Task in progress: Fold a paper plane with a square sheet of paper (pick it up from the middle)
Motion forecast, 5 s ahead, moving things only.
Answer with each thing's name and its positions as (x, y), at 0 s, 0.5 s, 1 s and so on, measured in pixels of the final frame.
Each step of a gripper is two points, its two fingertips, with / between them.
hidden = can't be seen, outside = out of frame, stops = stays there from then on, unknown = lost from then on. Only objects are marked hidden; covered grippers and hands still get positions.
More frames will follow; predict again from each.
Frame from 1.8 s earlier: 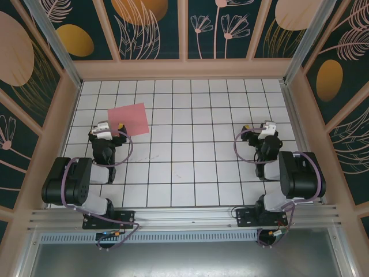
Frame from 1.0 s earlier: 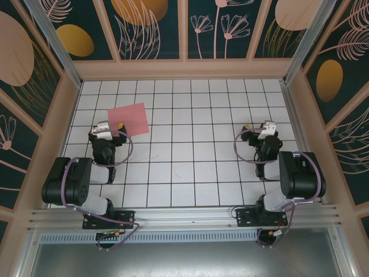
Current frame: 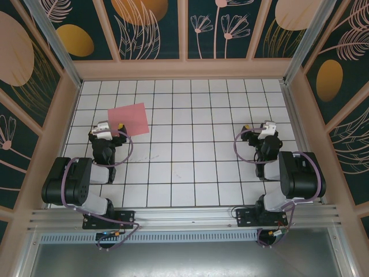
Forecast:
pink square sheet of paper: (127, 121) (127, 121) (127, 121) (134, 126) (141, 130) (151, 136) (170, 148) (171, 148) (174, 149) (182, 149) (189, 148)
robot's left gripper: (99, 128)/(119, 125) (93, 125)/(114, 121) (102, 111)/(119, 102) (123, 111)/(136, 101) (127, 120)/(140, 110) (152, 134)/(161, 122) (159, 132)/(169, 119) (125, 135)/(138, 122) (124, 134)/(139, 124) (131, 134)/(148, 126) (123, 135)/(140, 127)
robot's right gripper: (248, 125)/(267, 128) (249, 121)/(268, 124) (241, 117)/(254, 124) (226, 122)/(239, 129) (221, 128)/(234, 136) (211, 137)/(225, 144) (199, 144)/(211, 149) (165, 151)/(176, 154) (176, 159)/(186, 160) (190, 153)/(202, 151) (181, 150)/(192, 152)

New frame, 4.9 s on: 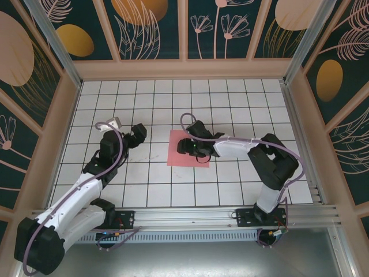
robot's left gripper: (124, 134)/(141, 126) (128, 137)/(145, 130) (134, 139)/(150, 133) (136, 137)/(153, 131) stops
robot's right gripper: (181, 149)/(192, 151) (182, 154)/(193, 153) (179, 144)/(195, 144) (181, 143)/(200, 145) (176, 143)/(196, 143) (178, 146)/(197, 145) stops

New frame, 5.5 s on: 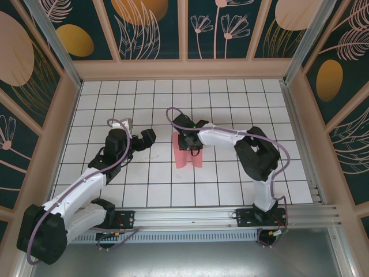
pink square sheet of paper: (188, 148) (183, 137) (183, 147) (185, 149) (187, 149) (188, 149) (188, 150) (188, 150) (188, 151) (189, 152) (190, 154)
robot's left gripper: (136, 136)/(152, 132) (137, 137)/(153, 132) (147, 143)/(162, 139) (160, 148)/(170, 144) (172, 149)/(178, 146) (177, 150)/(181, 148) (181, 150)/(181, 150) (180, 150)/(180, 150) (174, 148)/(179, 145) (164, 143)/(171, 140) (163, 143)/(170, 140)
robot's right gripper: (184, 145)/(192, 145) (183, 133)/(189, 136) (185, 142)/(190, 147) (188, 146)/(196, 153) (192, 147)/(201, 153) (192, 147)/(202, 153) (193, 146)/(202, 153) (194, 147)/(201, 152) (194, 148)/(202, 152) (194, 151)/(204, 154) (194, 151)/(204, 154)

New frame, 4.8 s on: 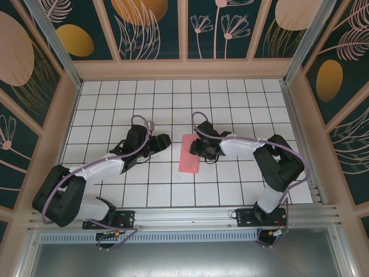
robot's left gripper: (163, 143)/(170, 140) (163, 143)/(170, 140) (163, 143)/(170, 140) (163, 144)/(171, 141) (165, 144)/(172, 141) (168, 145)/(173, 142) (168, 145)/(173, 142) (168, 145)/(174, 143) (168, 145)/(174, 143) (175, 145)/(175, 145) (182, 148)/(182, 148)

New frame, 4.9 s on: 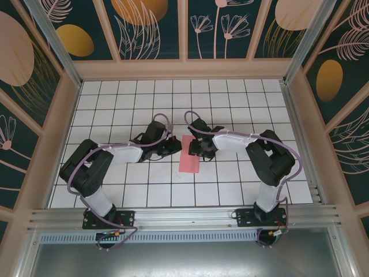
robot's right gripper: (194, 153)/(204, 154) (194, 153)/(204, 154) (194, 153)/(204, 154) (193, 148)/(204, 151) (194, 145)/(194, 145) (193, 150)/(194, 150) (193, 152)/(193, 152) (193, 151)/(194, 152) (196, 155)/(197, 156) (196, 154)/(197, 154) (195, 158)/(196, 159)

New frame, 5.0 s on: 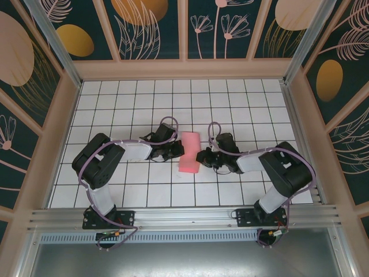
robot's right gripper: (195, 158)/(196, 159) (196, 161)/(197, 161) (195, 165)/(196, 166) (193, 166)/(194, 167) (195, 170)/(196, 170) (195, 172)/(197, 172) (197, 159)/(199, 159) (197, 143)/(198, 144) (198, 147)/(199, 148) (196, 141)/(197, 142) (196, 142)/(198, 143)

